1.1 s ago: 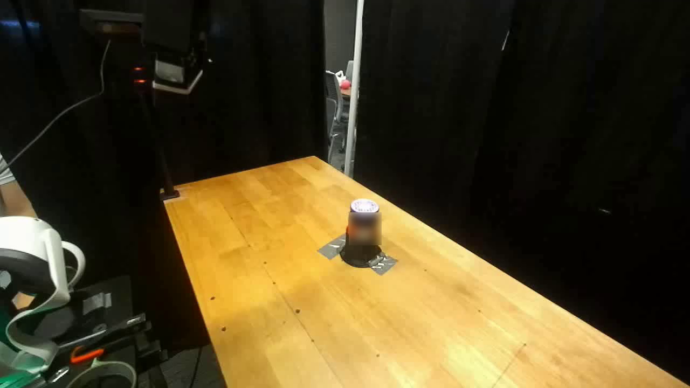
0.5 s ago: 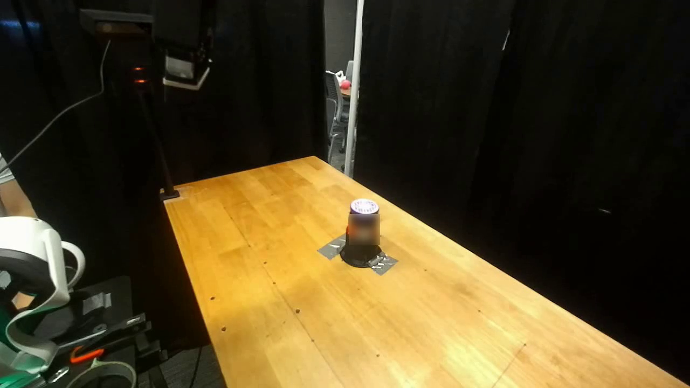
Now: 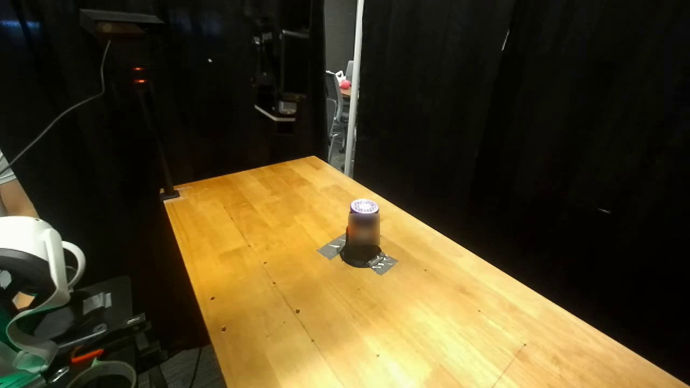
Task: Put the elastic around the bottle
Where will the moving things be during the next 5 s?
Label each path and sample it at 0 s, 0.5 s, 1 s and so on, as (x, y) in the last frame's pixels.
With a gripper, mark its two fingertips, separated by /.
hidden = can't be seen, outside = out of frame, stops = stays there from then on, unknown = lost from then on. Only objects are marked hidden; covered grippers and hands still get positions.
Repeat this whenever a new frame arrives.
thin elastic band: (272, 114) (325, 146) (355, 171) (365, 188) (373, 202) (379, 212) (367, 216) (358, 218) (357, 218) stops
gripper: (283, 133)/(265, 120) (343, 161)/(317, 147) (368, 182)/(344, 166) (372, 198)/(349, 181) (386, 212)/(364, 194) (392, 225)/(371, 206) (373, 230)/(356, 209) (360, 233)/(345, 211) (360, 233)/(347, 209) (352, 234)/(341, 209) (348, 234)/(338, 209)

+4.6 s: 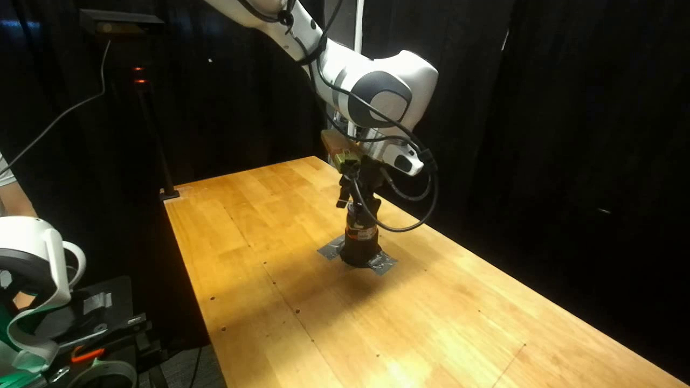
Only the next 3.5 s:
gripper: (351, 234)/(340, 209) (348, 233)/(338, 208) (338, 238)/(329, 213) (333, 244)/(325, 223) (334, 240)/(331, 233) (339, 230)/(338, 226) (341, 222)/(340, 218) (340, 213)/(339, 209)

